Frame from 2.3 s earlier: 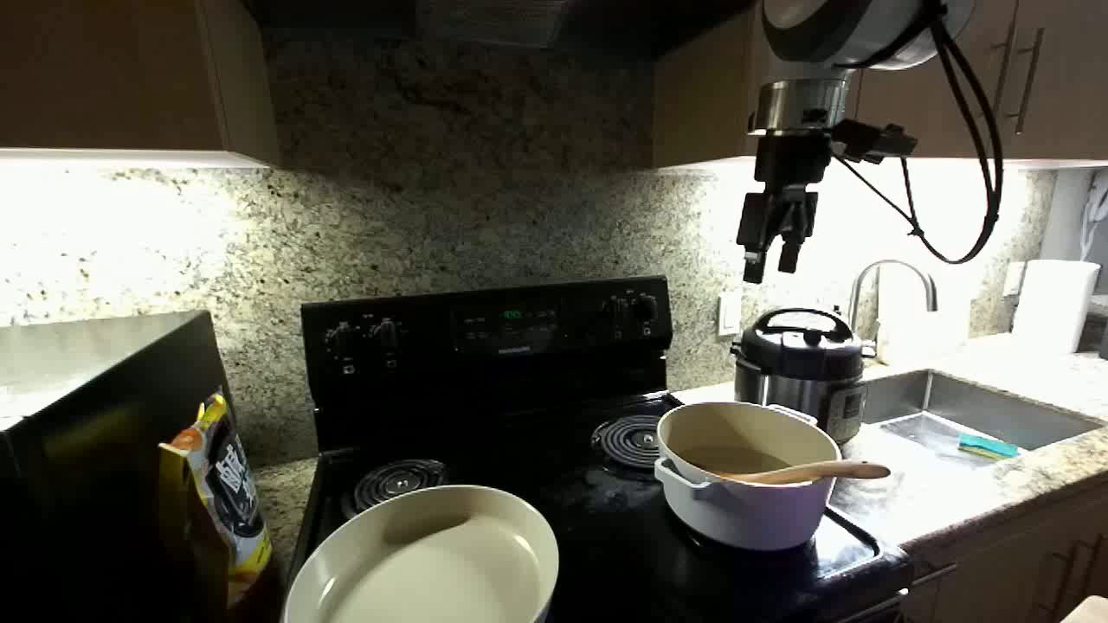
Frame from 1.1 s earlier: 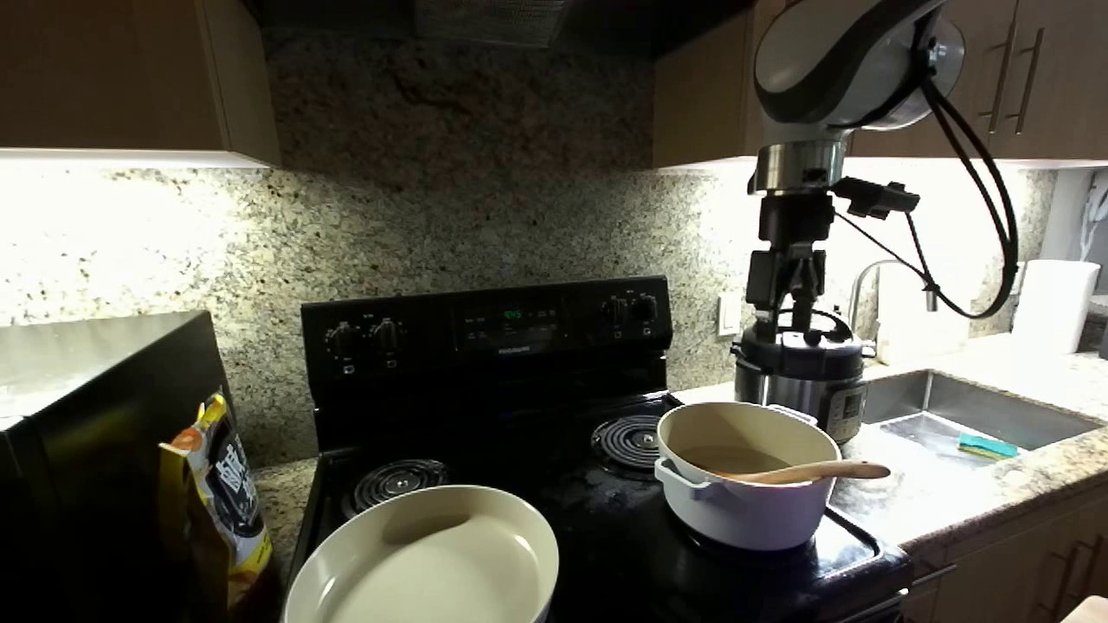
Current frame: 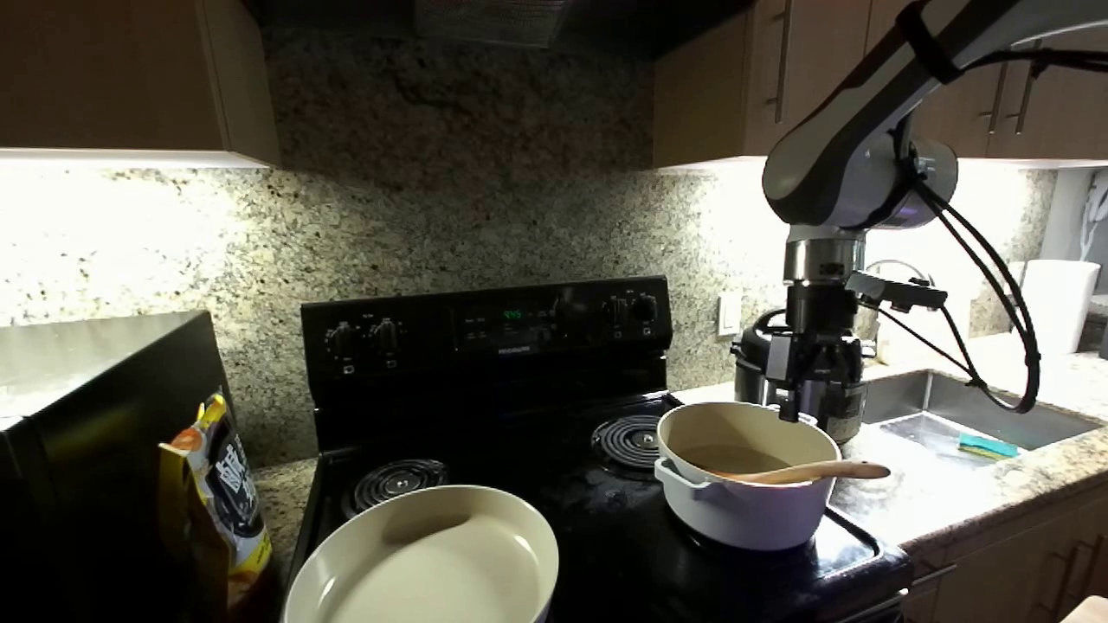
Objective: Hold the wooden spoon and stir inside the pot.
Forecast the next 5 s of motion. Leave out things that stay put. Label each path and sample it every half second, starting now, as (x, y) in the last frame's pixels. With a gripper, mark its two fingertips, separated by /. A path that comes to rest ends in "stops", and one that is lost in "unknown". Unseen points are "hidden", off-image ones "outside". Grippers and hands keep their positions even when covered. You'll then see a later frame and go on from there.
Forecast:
wooden spoon: (793, 476) (793, 476) (793, 476) (790, 475) (788, 473) (788, 458) (803, 454) (800, 450) (779, 440) (787, 438) (802, 444)
gripper: (834, 420)/(791, 423) (846, 444)/(801, 448) (847, 464)/(803, 467) (842, 483)/(819, 485) (837, 483)/(824, 485) (842, 466)/(830, 468) (861, 446)/(849, 449) (863, 440)/(852, 444) (819, 419)/(808, 422) (840, 427)/(828, 429) (867, 436)/(854, 438)

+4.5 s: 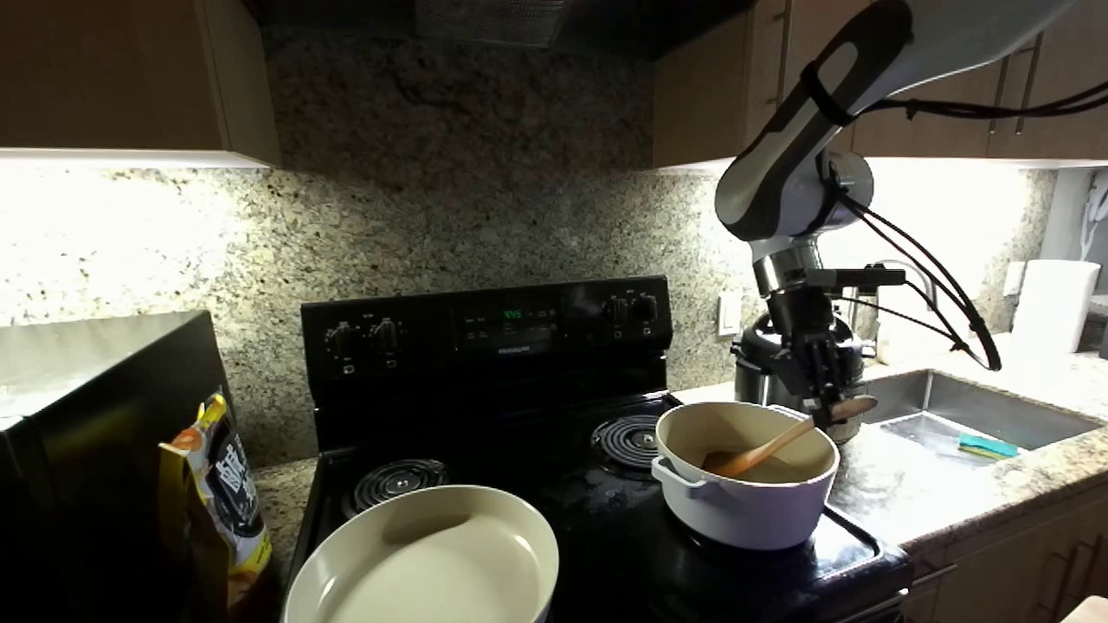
wooden spoon: (786, 438) (801, 444) (795, 446) (778, 436) (800, 437) (816, 442) (794, 435) (773, 429) (801, 436) (812, 442) (783, 435)
gripper: (838, 426)/(826, 429) (866, 435)/(853, 438) (848, 438)/(838, 441) (823, 419)/(814, 422) (852, 421)/(842, 424) (908, 427)/(900, 429) (872, 423)/(867, 425) (826, 410)/(818, 412) (855, 418)/(847, 421) (874, 423)/(868, 426) (823, 423)/(816, 425)

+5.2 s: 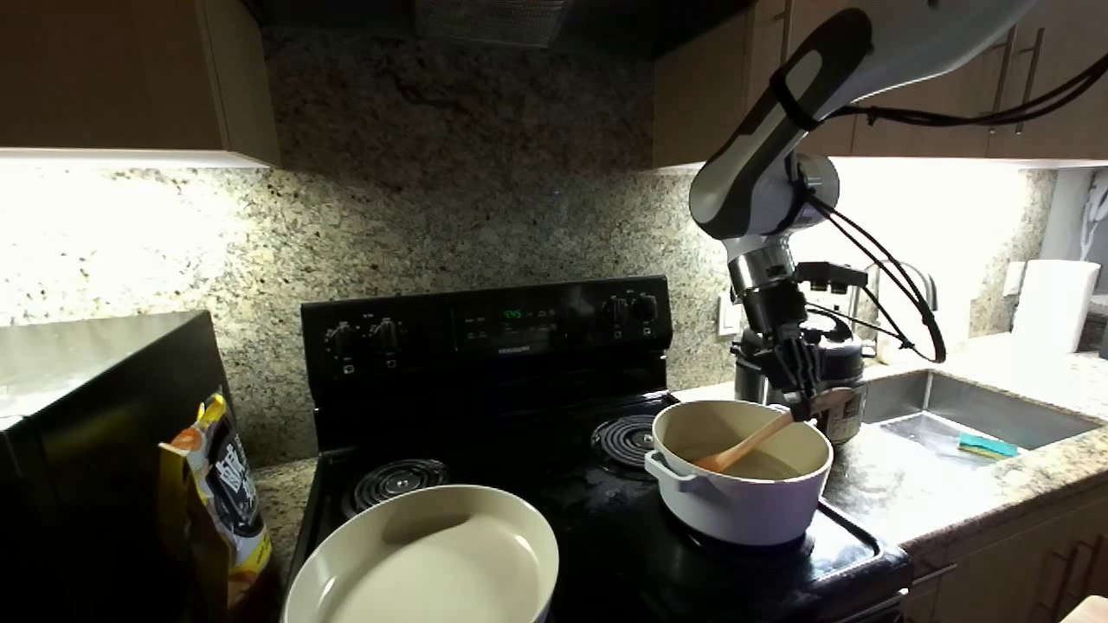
wooden spoon: (767, 431) (787, 437) (804, 444) (809, 446) (803, 443) (797, 439) (808, 446) (804, 449) (780, 437) (780, 433) (802, 442)
gripper: (813, 421)/(805, 423) (837, 423)/(828, 425) (866, 435)/(859, 438) (856, 438)/(850, 441) (836, 429)/(830, 432) (842, 426)/(835, 428) (868, 441)/(861, 443) (859, 445)/(853, 448) (824, 423)/(819, 427) (844, 415)/(838, 419) (884, 433)/(880, 438)

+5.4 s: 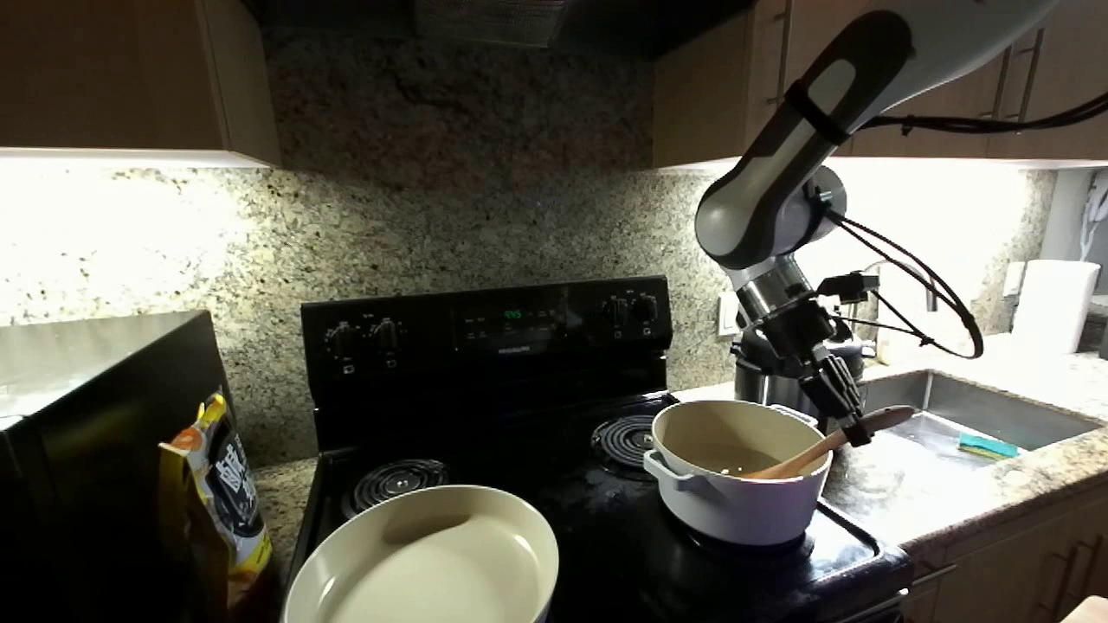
wooden spoon: (819, 450) (796, 443) (810, 441) (801, 437) (792, 433) (785, 430) (802, 439) (797, 441) (784, 432) (786, 428) (803, 434)
gripper: (867, 440)/(864, 445) (845, 428)/(841, 433) (868, 427)/(863, 432) (872, 438)/(867, 443) (837, 422)/(833, 427) (837, 408)/(832, 413) (856, 420)/(852, 424) (844, 427)/(842, 432) (827, 413)/(824, 418) (835, 407)/(832, 412) (857, 414)/(853, 418)

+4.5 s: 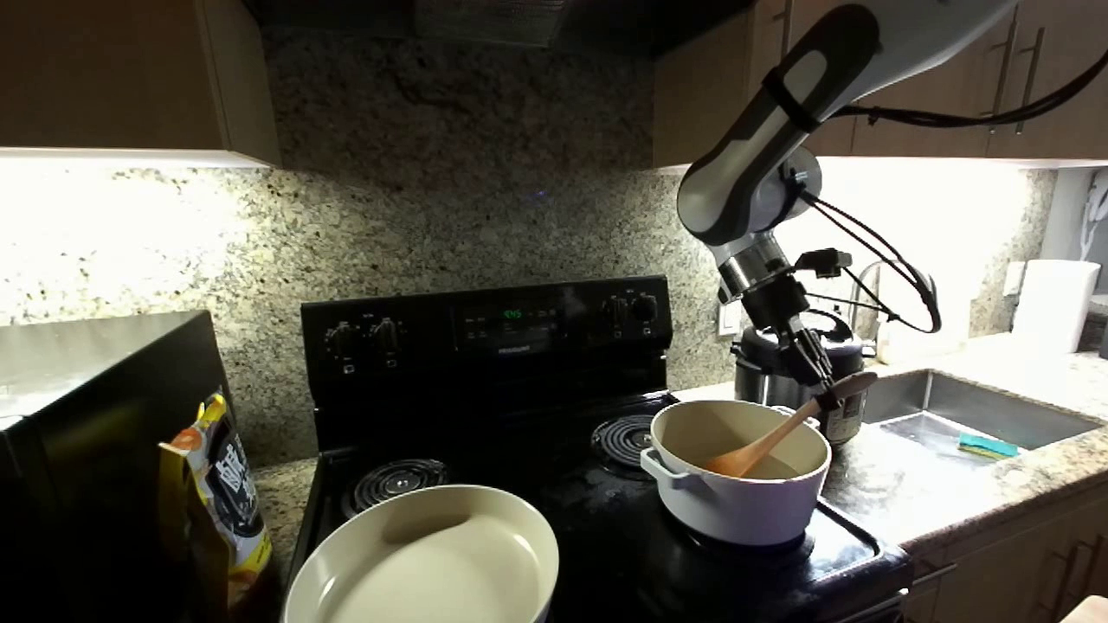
wooden spoon: (786, 427) (803, 435) (795, 441) (779, 432) (781, 428) (792, 435) (793, 439) (807, 437) (820, 435) (817, 434) (790, 428)
gripper: (837, 407)/(834, 411) (857, 415)/(854, 419) (840, 423)/(837, 428) (818, 411)/(814, 416) (835, 406)/(830, 412) (857, 419)/(852, 424) (828, 422)/(825, 428) (826, 412)/(823, 418) (873, 406)/(872, 411) (863, 407)/(865, 411) (832, 406)/(833, 410)

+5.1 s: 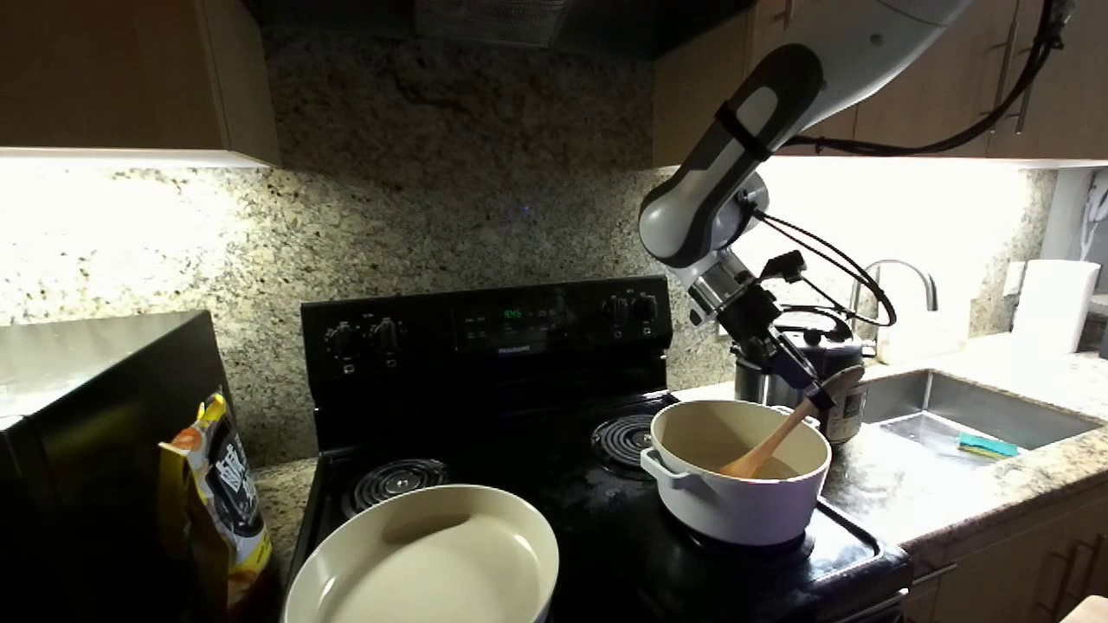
wooden spoon: (786, 427) (791, 429) (784, 429) (777, 429) (775, 426) (795, 429) (816, 435) (792, 430) (782, 431) (784, 436) (786, 441)
gripper: (830, 405)/(830, 409) (841, 404)/(840, 408) (860, 417)/(859, 422) (829, 413)/(831, 419) (817, 402)/(817, 408) (854, 400)/(852, 406) (868, 410)/(868, 416) (838, 407)/(839, 412) (830, 401)/(829, 407) (860, 411)/(858, 416) (835, 420)/(835, 425)

